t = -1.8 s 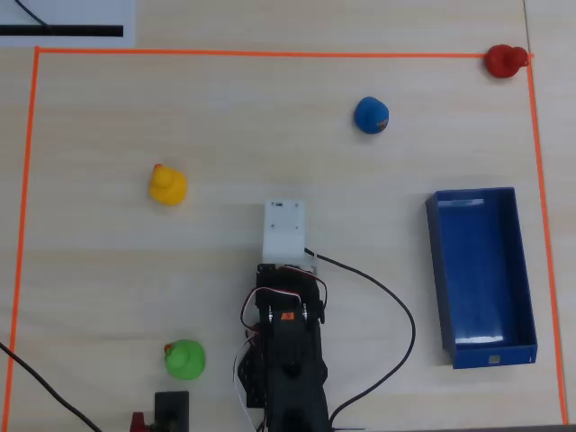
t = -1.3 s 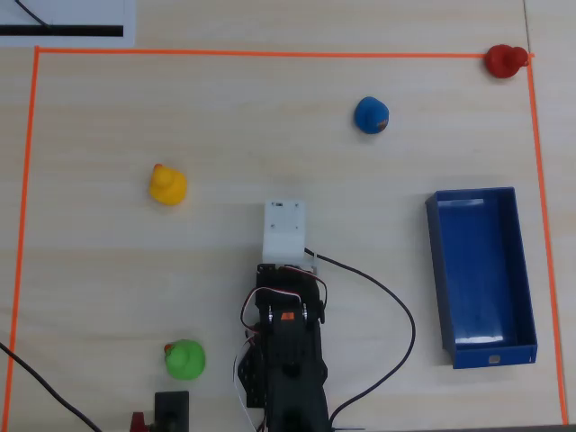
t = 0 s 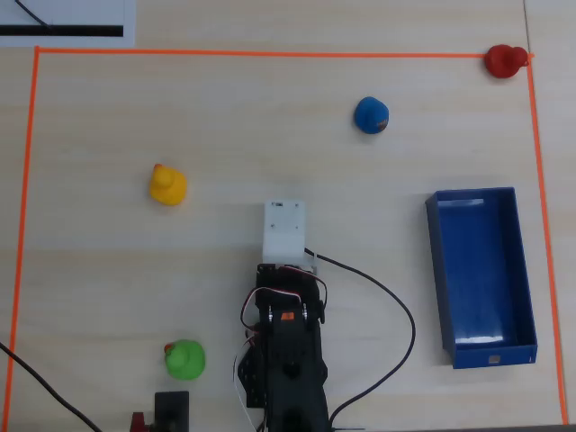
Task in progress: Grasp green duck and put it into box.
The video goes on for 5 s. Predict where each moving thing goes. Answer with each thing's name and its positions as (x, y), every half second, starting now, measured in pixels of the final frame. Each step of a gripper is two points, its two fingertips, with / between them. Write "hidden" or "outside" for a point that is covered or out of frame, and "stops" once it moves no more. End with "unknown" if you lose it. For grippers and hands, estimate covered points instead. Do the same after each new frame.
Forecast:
gripper: (282, 269)/(278, 268) (282, 269)/(278, 268) (282, 269)/(282, 269) (218, 221)/(201, 227) (179, 284)/(130, 296) (195, 322)/(135, 331) (181, 346)/(137, 370) (187, 344)/(143, 364) (200, 342)/(157, 361) (206, 348)/(179, 362) (184, 322)/(176, 326)

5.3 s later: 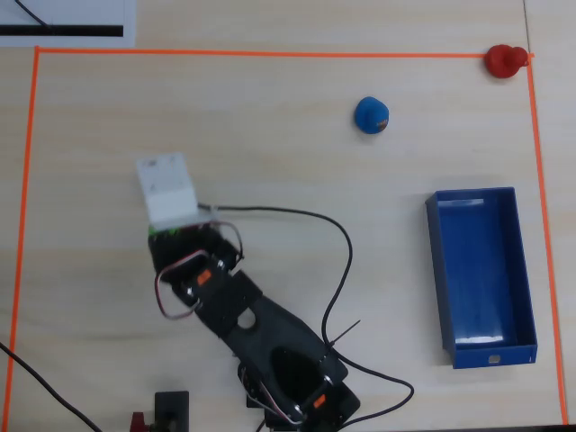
green duck: (169, 236) (318, 103) (520, 224) (522, 285) (500, 278) hidden hidden (491, 255) stops
gripper: (172, 234)/(164, 236) (324, 106)/(317, 101) (523, 233)/(521, 224) (527, 295)/(526, 287) (493, 284)/(491, 276) (501, 271)/(500, 264) (500, 265)/(494, 245) (490, 165)/(490, 165) (269, 181)/(269, 181) (282, 265)/(282, 265) (283, 269)/(283, 269)

